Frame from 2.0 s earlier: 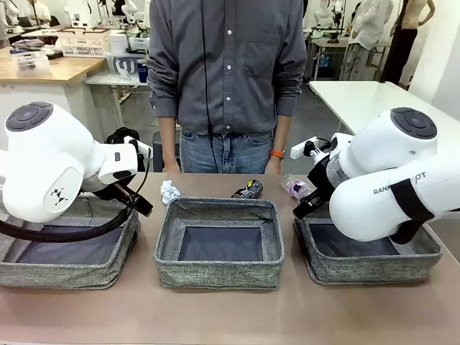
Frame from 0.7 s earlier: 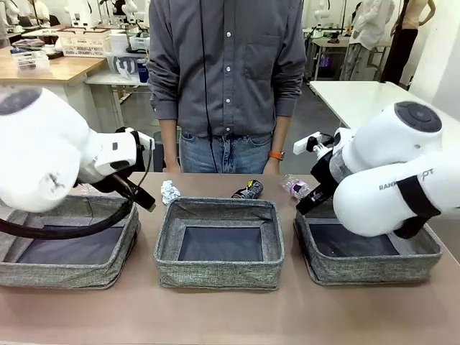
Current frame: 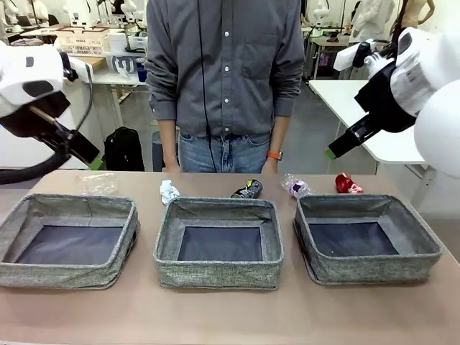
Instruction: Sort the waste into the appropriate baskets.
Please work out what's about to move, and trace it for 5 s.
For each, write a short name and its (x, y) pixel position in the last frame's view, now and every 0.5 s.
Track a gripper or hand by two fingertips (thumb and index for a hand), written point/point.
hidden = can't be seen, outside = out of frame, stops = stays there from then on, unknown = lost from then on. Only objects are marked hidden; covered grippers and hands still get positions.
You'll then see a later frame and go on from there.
hand on the right: (261, 180)/(265, 192) (262, 180)/(266, 193) (262, 180)/(266, 192) (263, 172)/(271, 186) (263, 158)/(278, 176) (264, 145)/(285, 166) (266, 139)/(289, 161) stops
robot's left gripper: (97, 165)/(66, 149) (104, 159)/(90, 162) (70, 102)/(84, 141) (69, 107)/(78, 146) (67, 104)/(78, 144) stops
robot's right gripper: (360, 136)/(330, 155) (349, 168)/(329, 161) (383, 133)/(386, 89) (373, 141)/(373, 97) (378, 142)/(378, 98) (378, 141)/(378, 97) (369, 146)/(363, 107) (325, 167)/(298, 165) (325, 168)/(298, 167) (332, 180)/(304, 185) (312, 179)/(287, 182)

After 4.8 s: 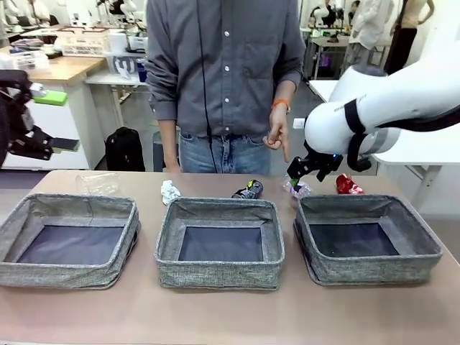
clear plastic bottle with blue cap: (300, 190) (300, 190) (300, 190) (300, 190) (302, 190) (307, 183) (325, 162) (350, 173) (347, 176) (300, 155) (253, 91)
hand on the left: (180, 180)/(175, 193) (180, 180)/(174, 193) (179, 180)/(174, 193) (179, 180)/(174, 193) (179, 180)/(174, 193) (178, 180)/(173, 193) (175, 180)/(170, 193) (169, 179)/(164, 192) (164, 179)/(159, 192) (163, 178)/(158, 191) (170, 179)/(165, 192)
hand on the right: (263, 139)/(287, 162) (262, 140)/(285, 163) (261, 141)/(284, 165) (259, 142)/(283, 166) (258, 141)/(282, 164) (255, 138)/(279, 161) (251, 142)/(272, 163) (250, 164)/(260, 180) (249, 178)/(253, 190) (248, 179)/(253, 191) (252, 182)/(257, 193)
robot's right gripper: (319, 180)/(293, 183) (309, 178)/(285, 182) (305, 185)/(283, 190) (293, 191)/(292, 191) (297, 188)/(289, 190) (298, 187)/(292, 188) (315, 142)/(309, 144) (369, 149)/(359, 151) (371, 166)/(360, 167) (295, 159)/(284, 159) (264, 90)/(250, 90)

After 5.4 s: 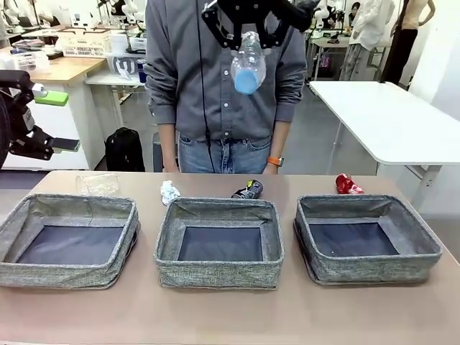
clear plastic bottle with blue cap: (248, 64) (241, 51) (239, 49) (239, 50) (239, 50) (239, 50) (238, 52) (210, 72) (130, 127) (72, 174) (71, 198)
hand on the left: (179, 181)/(174, 193) (180, 182)/(175, 194) (183, 179)/(178, 190) (188, 175)/(183, 184) (177, 169)/(168, 177) (115, 162)/(91, 172) (113, 172)/(92, 185) stops
robot's left gripper: (67, 103)/(78, 144) (67, 103)/(78, 144) (67, 103)/(78, 144) (67, 103)/(78, 144) (67, 103)/(78, 144) (67, 103)/(78, 144) (67, 103)/(78, 144) (51, 129)/(52, 162) outside outside outside
robot's right gripper: (259, 67)/(246, 68) (249, 53)/(236, 52) (250, 56)/(236, 55) (250, 56)/(236, 55) (250, 56)/(236, 55) (250, 56)/(236, 55) (250, 56)/(236, 55) (215, 75)/(202, 74) (88, 149)/(75, 148) (73, 161)/(60, 160) (60, 194)/(48, 196)

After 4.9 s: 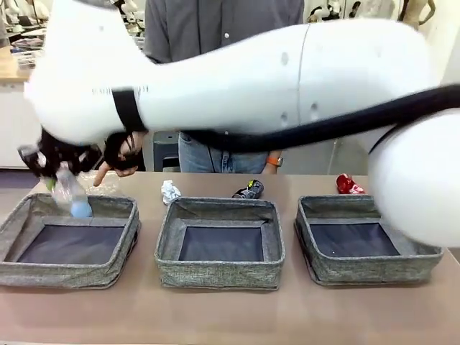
clear plastic bottle with blue cap: (69, 193) (79, 218) (76, 215) (66, 224) (50, 240) (53, 242) (51, 243) stops
hand on the left: (116, 171)/(95, 185) (115, 172)/(94, 185) (114, 172)/(93, 185) (116, 171)/(97, 185) (121, 171)/(103, 184) (172, 160)/(169, 169) (168, 167)/(164, 178) (164, 175)/(159, 187) (165, 178)/(160, 191) (176, 178)/(171, 191) (184, 178)/(179, 191)
hand on the right: (262, 185)/(265, 196) (262, 185)/(265, 196) (261, 185)/(264, 196) (260, 185)/(264, 196) (260, 185)/(263, 196) (255, 184)/(259, 196) (249, 182)/(253, 194) (243, 180)/(247, 193) (243, 181)/(247, 193) (253, 181)/(258, 193) (260, 182)/(264, 194)
robot's left gripper: outside outside outside outside outside outside outside outside (10, 132)/(22, 169) (74, 108)/(80, 153) (78, 98)/(86, 146)
robot's right gripper: (61, 182)/(48, 183) (62, 209)/(53, 213) (69, 198)/(37, 211) (67, 199)/(39, 210) (74, 193)/(37, 208) (126, 174)/(89, 185) (208, 188)/(165, 192) (208, 189)/(165, 193) (257, 174)/(222, 155) (345, 155)/(346, 103) (353, 155)/(353, 106)

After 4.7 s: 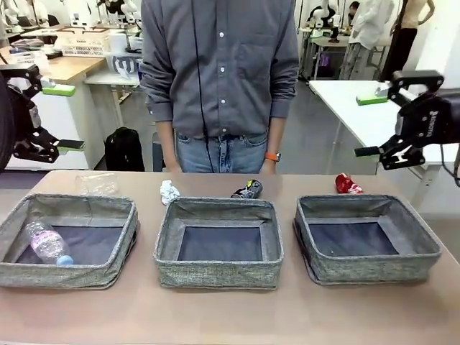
hand on the left: (182, 178)/(177, 191) (185, 178)/(180, 190) (185, 177)/(180, 190) (192, 158)/(191, 169) (197, 146)/(182, 166) (196, 146)/(170, 174) stops
robot's left gripper: (77, 96)/(86, 145) (76, 97)/(85, 146) (77, 98)/(85, 146) (77, 98)/(85, 146) (77, 98)/(85, 146) (76, 98)/(85, 146) (135, 119)/(119, 147) (145, 156)/(115, 160) (154, 154)/(124, 158) (162, 167)/(132, 168) (177, 178)/(148, 178)

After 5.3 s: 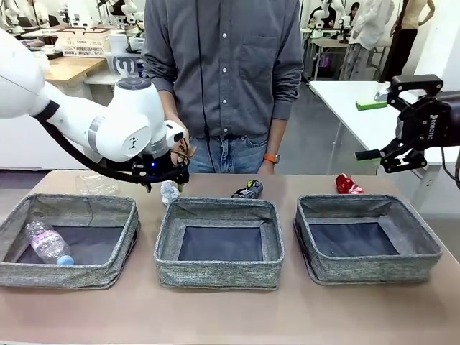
crumpled white paper: (170, 193) (170, 193) (170, 193) (170, 193) (170, 194) (160, 188) (145, 180) (124, 180) (153, 161) (195, 102) (189, 59)
hand on the left: (196, 147)/(172, 175) (197, 147)/(173, 175) (196, 147)/(173, 175) (196, 147)/(173, 175) (195, 147)/(172, 175) (190, 151)/(180, 171) (182, 158)/(185, 169) (171, 173)/(168, 185) (165, 177)/(160, 190) (171, 179)/(166, 192) (181, 180)/(176, 193)
hand on the right: (257, 182)/(262, 194) (257, 182)/(262, 194) (257, 182)/(262, 194) (257, 182)/(262, 194) (257, 182)/(261, 194) (254, 182)/(258, 194) (250, 182)/(255, 194) (244, 180)/(248, 192) (243, 181)/(247, 193) (250, 182)/(254, 194) (259, 183)/(263, 196)
robot's left gripper: (181, 189)/(152, 189) (182, 189)/(154, 191) (181, 192)/(160, 193) (177, 193)/(164, 194) (170, 194)/(166, 194) (167, 196)/(165, 196) (143, 175)/(140, 175) (115, 178)/(112, 178) (149, 165)/(147, 165) (192, 88)/(189, 87) (194, 47)/(190, 47)

